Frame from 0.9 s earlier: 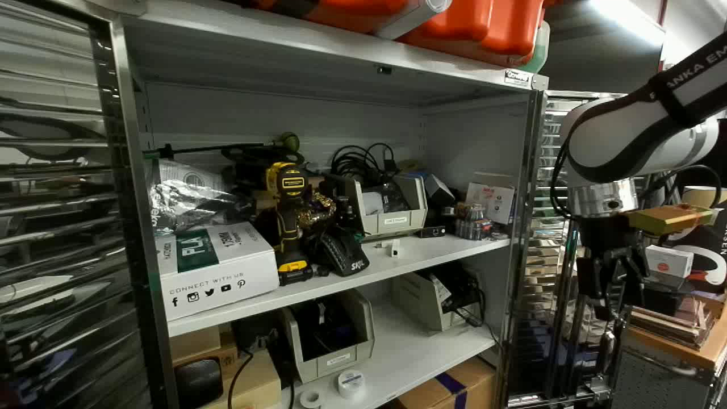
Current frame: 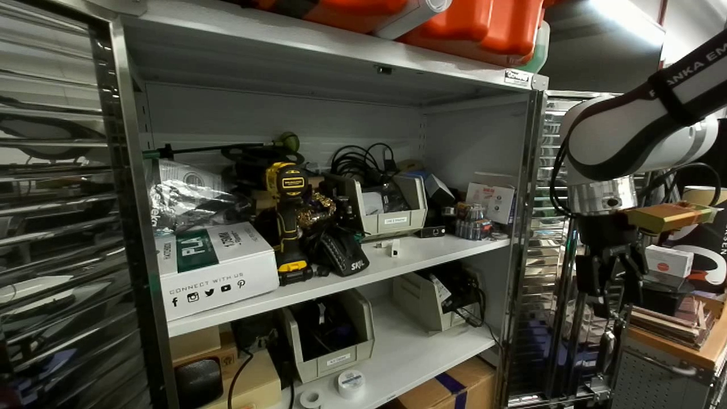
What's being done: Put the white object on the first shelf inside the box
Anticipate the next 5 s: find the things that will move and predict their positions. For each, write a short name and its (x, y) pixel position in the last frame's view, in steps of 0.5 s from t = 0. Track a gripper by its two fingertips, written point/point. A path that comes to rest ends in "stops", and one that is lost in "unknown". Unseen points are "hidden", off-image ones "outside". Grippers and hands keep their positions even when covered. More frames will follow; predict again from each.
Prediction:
small white adapter: (394, 249) (394, 249) (394, 249) (394, 249) (394, 249) (395, 249) (395, 249) (400, 249) (411, 248) (422, 244) (430, 237)
gripper: (634, 304)/(605, 318) (597, 298)/(562, 310) (521, 272)/(481, 277) (475, 256)/(438, 258) (441, 244)/(405, 243) (424, 244)/(389, 244) (416, 247)/(386, 248) (408, 254)/(397, 254) (415, 254)/(408, 254) (428, 249)/(421, 249) (430, 243)/(423, 242)

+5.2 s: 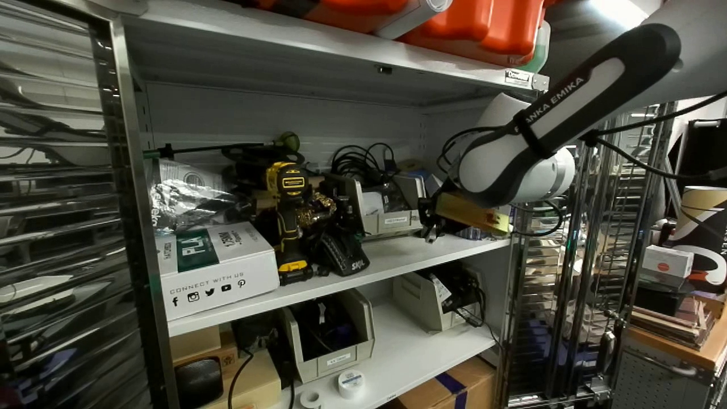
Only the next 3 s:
small white adapter: (432, 234) (427, 206) hidden hidden hidden hidden hidden
gripper: (431, 239)/(424, 236) (426, 211)/(420, 207) (407, 194)/(402, 190) (380, 189)/(375, 185) (397, 193)/(377, 180) (430, 215)/(399, 203) (508, 228)/(468, 223)

